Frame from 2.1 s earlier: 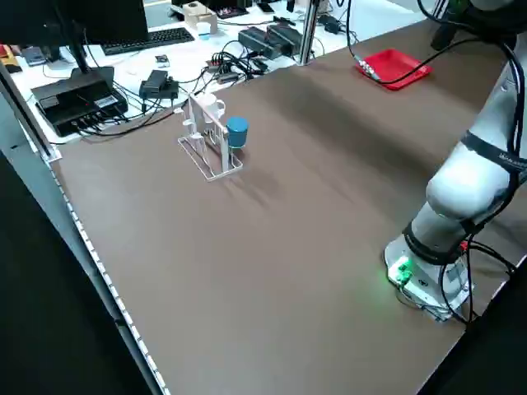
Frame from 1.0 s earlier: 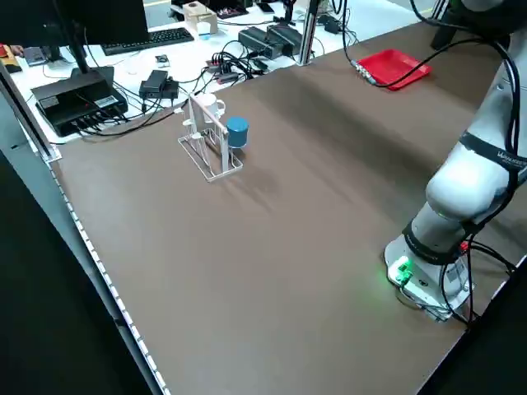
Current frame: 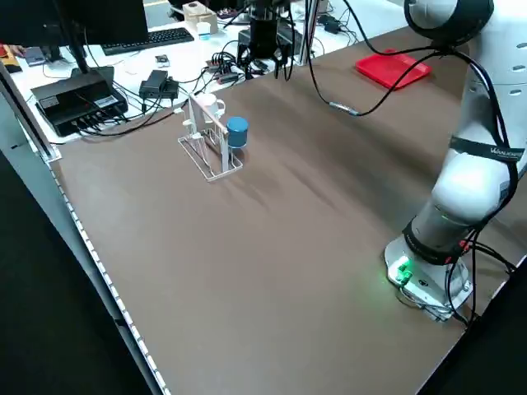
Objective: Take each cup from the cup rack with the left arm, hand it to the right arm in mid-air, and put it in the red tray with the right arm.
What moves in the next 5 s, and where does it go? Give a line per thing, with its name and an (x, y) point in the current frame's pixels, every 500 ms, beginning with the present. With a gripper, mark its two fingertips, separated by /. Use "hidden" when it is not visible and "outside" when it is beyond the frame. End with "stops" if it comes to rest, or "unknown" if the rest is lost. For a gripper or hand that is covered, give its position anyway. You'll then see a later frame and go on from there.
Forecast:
blue cup: (237, 132) (237, 132) (237, 132) (237, 132) (238, 132) (238, 132) (238, 126) (239, 109) (259, 86) (313, 56) (373, 30)
robot's left gripper: (275, 77)/(247, 78) (255, 103)/(227, 101) (251, 119)/(223, 117) (250, 126)/(222, 121) (253, 133)/(226, 128) (252, 136)/(225, 130) (248, 136)/(227, 132) (247, 122)/(225, 115) (267, 91)/(244, 87) (328, 54)/(306, 59) (383, 25)/(365, 40)

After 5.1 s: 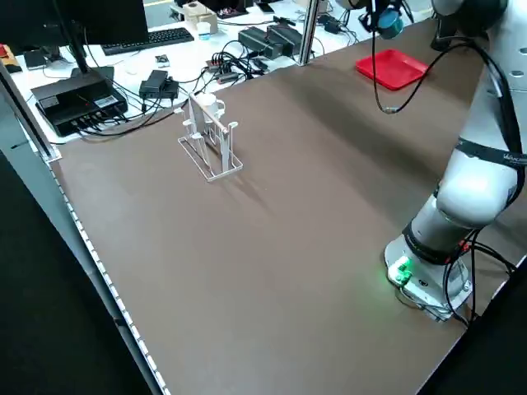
robot's left gripper: (394, 16)/(377, 34) outside/(405, 12) outside/(401, 2) outside outside outside outside outside outside (355, 14)/(336, 34) (302, 44)/(279, 51)
robot's right gripper: outside outside outside outside outside outside outside outside outside (415, 13)/(414, 12) (416, 34)/(416, 34)

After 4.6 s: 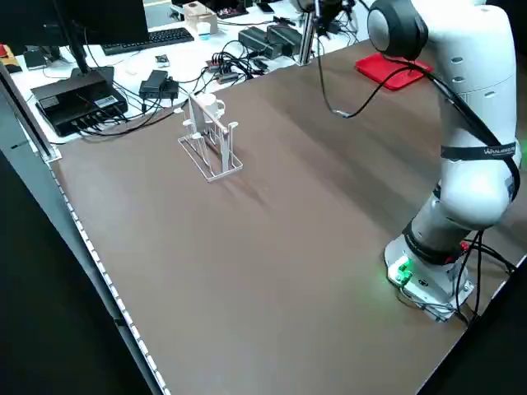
robot's left gripper: (342, 22)/(322, 40) (293, 48)/(268, 53) (259, 72)/(233, 69) (238, 95)/(213, 88) (230, 99)/(205, 89) (226, 106)/(201, 97) (221, 110)/(196, 100) (219, 107)/(195, 97) (221, 103)/(196, 92) (220, 107)/(196, 96) (217, 110)/(193, 99)
robot's right gripper: (415, 19)/(414, 18) (416, 36)/(415, 36) (411, 45)/(410, 45) (409, 45)/(409, 45) (405, 50)/(404, 50) (406, 52)/(404, 52) (412, 51)/(404, 51) (415, 38)/(406, 37) (431, 11)/(421, 14) outside outside

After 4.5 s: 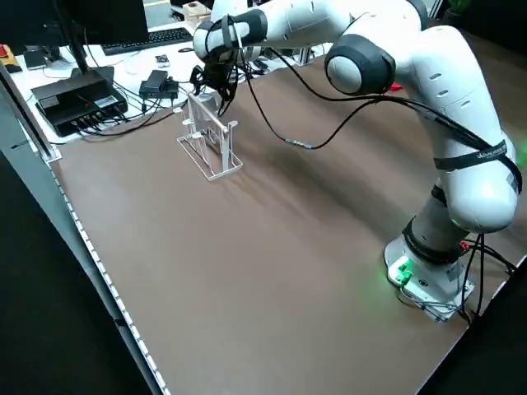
white cup: (208, 105) (207, 104) (205, 103) (207, 98) (222, 76) (246, 55) (306, 35) (353, 12) hidden hidden hidden
robot's left gripper: (220, 107)/(196, 96) (217, 110)/(193, 99) (214, 110)/(193, 100) (213, 104)/(192, 93) (222, 80)/(200, 70) (254, 54)/(233, 52) (317, 24)/(299, 37) outside/(348, 19) outside/(374, 4) outside outside

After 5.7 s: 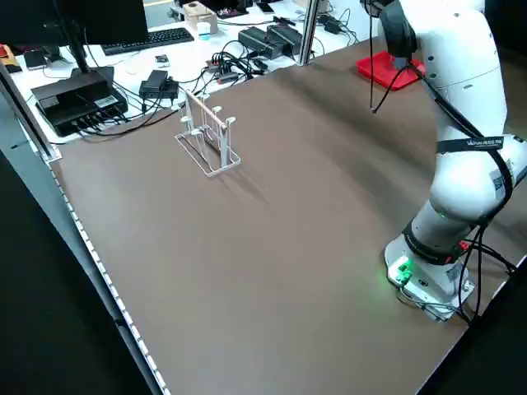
robot's left gripper: outside outside outside outside outside (342, 14)/(331, 34) (319, 31)/(299, 42) (297, 39)/(271, 43) (283, 27)/(255, 27) (302, 5)/(277, 9) outside
robot's right gripper: outside outside outside outside outside (411, 12)/(411, 11) (398, 44)/(398, 43) (390, 58)/(390, 58) (389, 62)/(388, 62) (391, 60)/(386, 59) (393, 54)/(386, 52)

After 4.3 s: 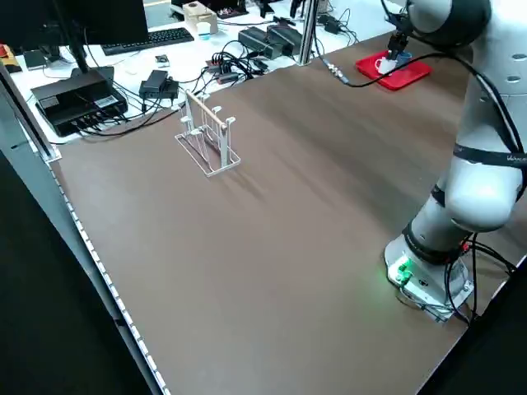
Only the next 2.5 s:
robot's left gripper: (291, 16)/(264, 17) outside outside/(289, 3) (307, 1)/(283, 6) stops
robot's right gripper: (391, 61)/(387, 60) (393, 58)/(385, 55) (407, 39)/(400, 39) outside outside outside

